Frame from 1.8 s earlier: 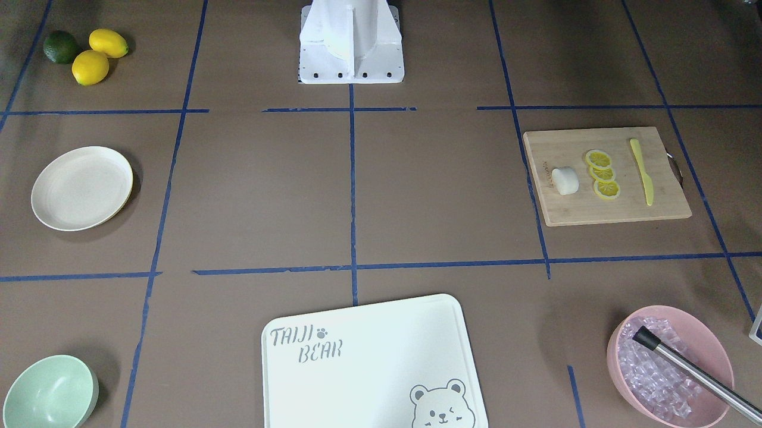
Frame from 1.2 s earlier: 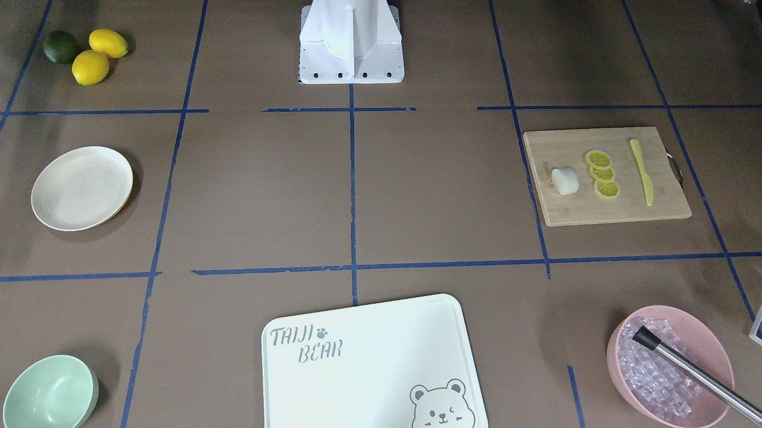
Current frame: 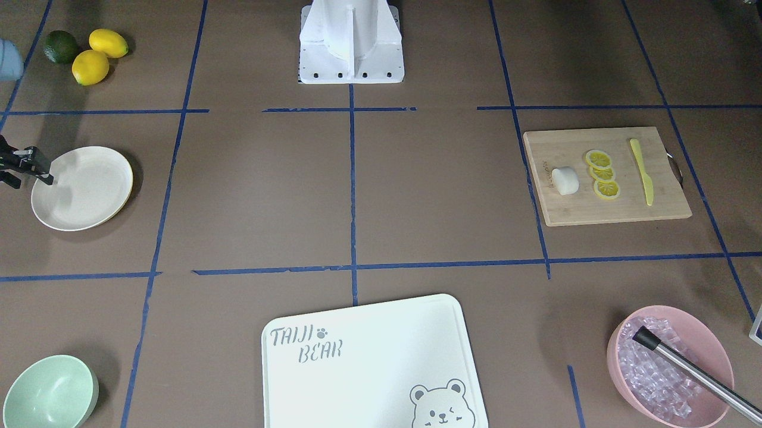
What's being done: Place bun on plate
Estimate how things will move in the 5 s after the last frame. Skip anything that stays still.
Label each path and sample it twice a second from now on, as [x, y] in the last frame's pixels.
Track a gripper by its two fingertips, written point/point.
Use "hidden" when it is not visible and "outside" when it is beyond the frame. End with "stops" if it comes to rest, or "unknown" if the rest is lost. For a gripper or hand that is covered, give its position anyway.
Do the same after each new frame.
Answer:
white round plate: [82, 188] [125, 191] [168, 193] [211, 196] [297, 194] [341, 192] [354, 190] [368, 188] stops
robot's right gripper: [56, 181]/[18, 186] [57, 189]/[49, 190] [75, 184]/[73, 185] [165, 198]/[163, 199] [259, 200]/[257, 200] [325, 176]/[323, 176] [335, 177]/[324, 177] [310, 195]/[267, 191] [168, 209]/[114, 214] outside outside

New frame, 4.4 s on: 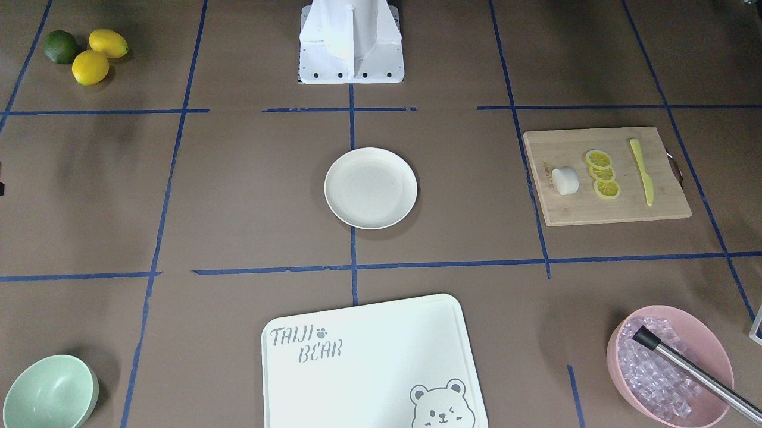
white bun: [564, 181] [564, 181] [564, 181] [564, 181] [564, 181] [564, 181] [564, 181] [558, 184] [538, 189] [477, 198] hidden
robot's left gripper: outside outside outside [747, 172]/[702, 165] [649, 182]/[608, 183] [594, 182]/[555, 185] [585, 183]/[547, 186] [567, 186]/[554, 186] [540, 192]/[536, 192] [479, 200]/[476, 200] [386, 200]/[383, 201]
robot's right gripper: [10, 196]/outside outside outside stops

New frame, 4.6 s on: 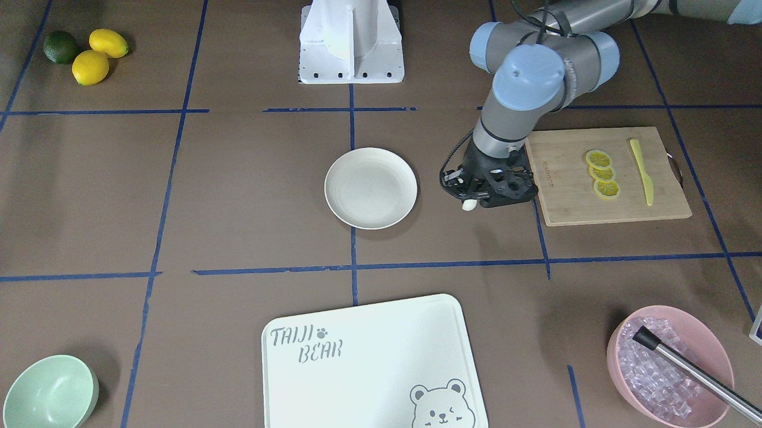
white bun: [469, 199] hidden hidden hidden hidden hidden [366, 197] stops
robot's left gripper: [468, 200]/[465, 200] [379, 200]/[376, 201] [371, 196]/[359, 199] [384, 190]/[345, 199] [383, 189]/[344, 198] [383, 187]/[344, 194] [435, 185]/[394, 187] [560, 184]/[517, 176] [732, 170]/[685, 160] outside outside

